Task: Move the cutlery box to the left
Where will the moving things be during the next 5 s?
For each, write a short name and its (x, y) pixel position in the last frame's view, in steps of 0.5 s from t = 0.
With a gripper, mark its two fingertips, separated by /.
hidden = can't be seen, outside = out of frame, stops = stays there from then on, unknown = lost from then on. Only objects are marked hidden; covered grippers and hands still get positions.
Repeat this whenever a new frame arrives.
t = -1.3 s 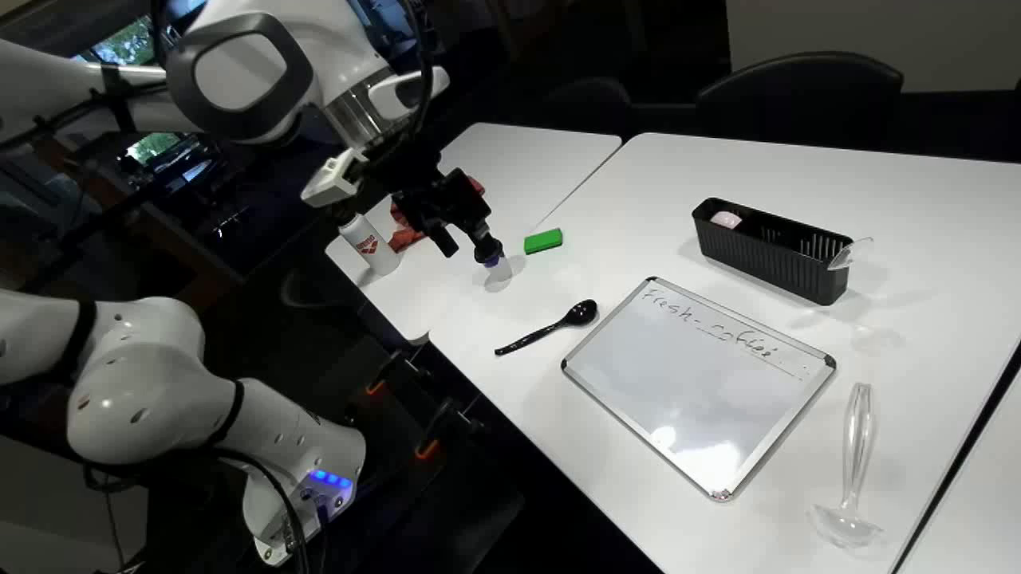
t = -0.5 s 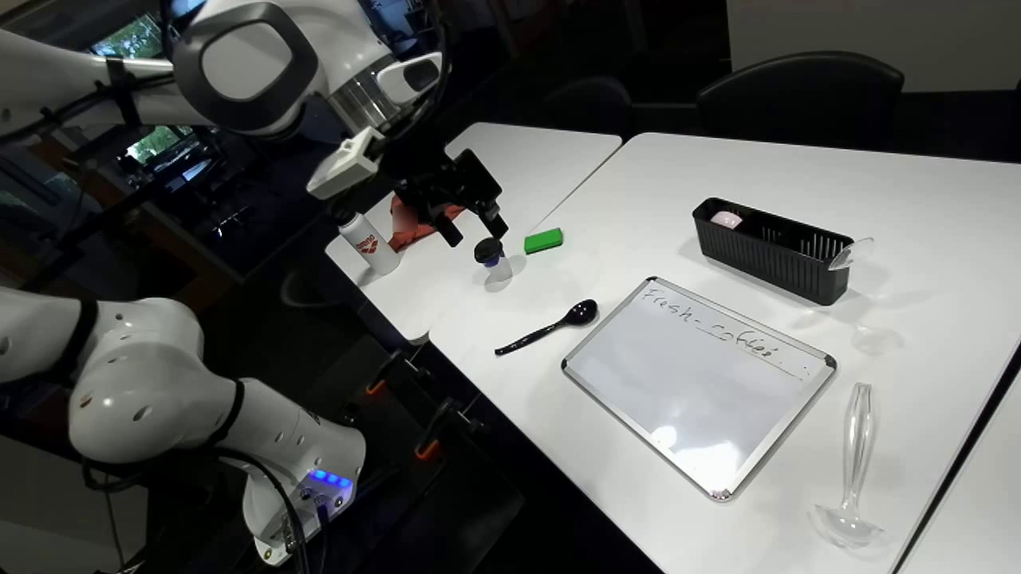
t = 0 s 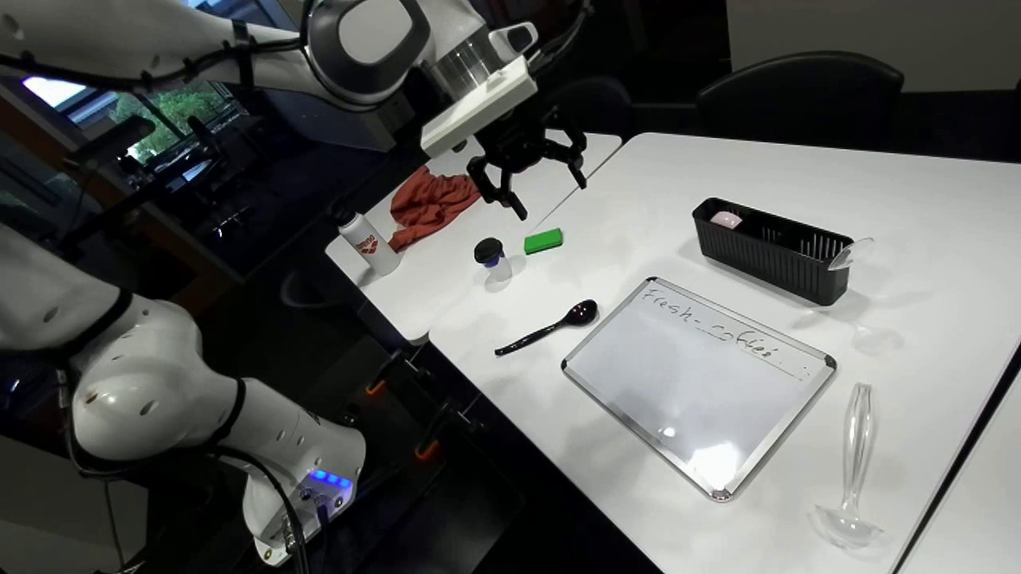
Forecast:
clear plastic serving spoon: (817, 262) (817, 262) (817, 262) (817, 262) (817, 262) (817, 262) (817, 262) (817, 262) (817, 262) (809, 267) (799, 273)
gripper: (581, 185)/(527, 215) (635, 185)/(579, 217) (650, 179)/(597, 215) (706, 197)/(661, 234) (736, 216)/(694, 252) (734, 215)/(693, 251) (743, 219)/(705, 254) (752, 223)/(715, 257) (757, 234)/(721, 265) (753, 246)/(735, 261) (747, 252)/(745, 253)

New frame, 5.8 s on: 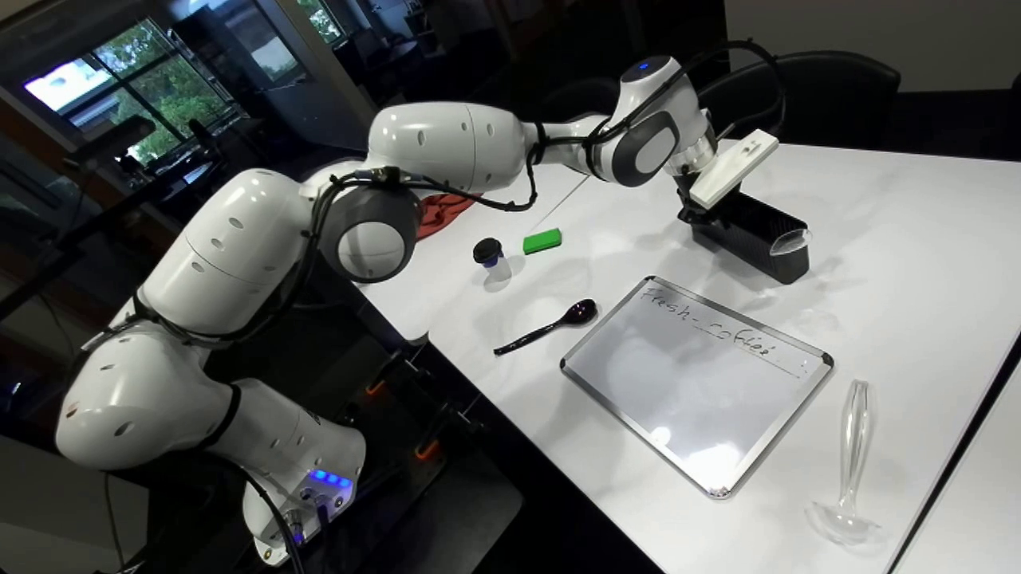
black cutlery box: (745, 234) (708, 213) (672, 207) (664, 213) (640, 202) (616, 202) (609, 210) (605, 212) (598, 212) (595, 216) (596, 229)
clear plastic serving spoon: (771, 247) (729, 220) (691, 207) (684, 213) (653, 207) (611, 211) (594, 220) (581, 228) (564, 235) (555, 235) (556, 243)
gripper: (728, 225)/(726, 227) (688, 201)/(686, 203) (652, 200)/(650, 202) (646, 205)/(645, 206) (625, 191)/(623, 192) (591, 190)/(590, 191) (591, 198)/(589, 200) (592, 200)/(590, 201) (585, 202)/(583, 202) (585, 204)/(584, 204) (587, 214)/(585, 213)

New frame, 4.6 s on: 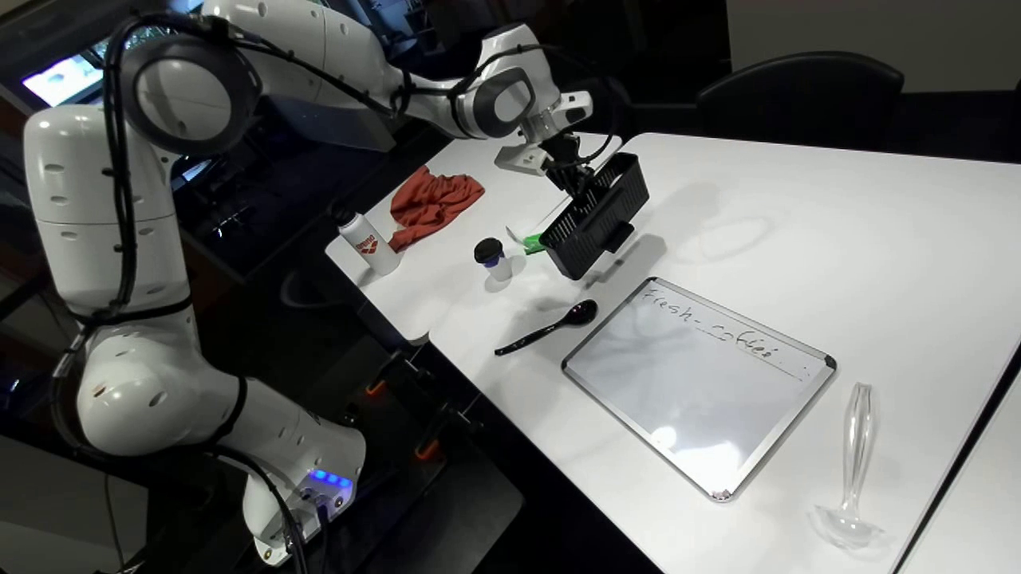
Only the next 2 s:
black cutlery box: (595, 217) (597, 232) (598, 238) (600, 243) (601, 247)
clear plastic serving spoon: (554, 234) (557, 245) (559, 250) (561, 255) (563, 260)
gripper: (584, 205)/(583, 205) (588, 217)/(586, 217) (590, 231)/(588, 230) (593, 233)/(588, 232) (599, 218)/(578, 213)

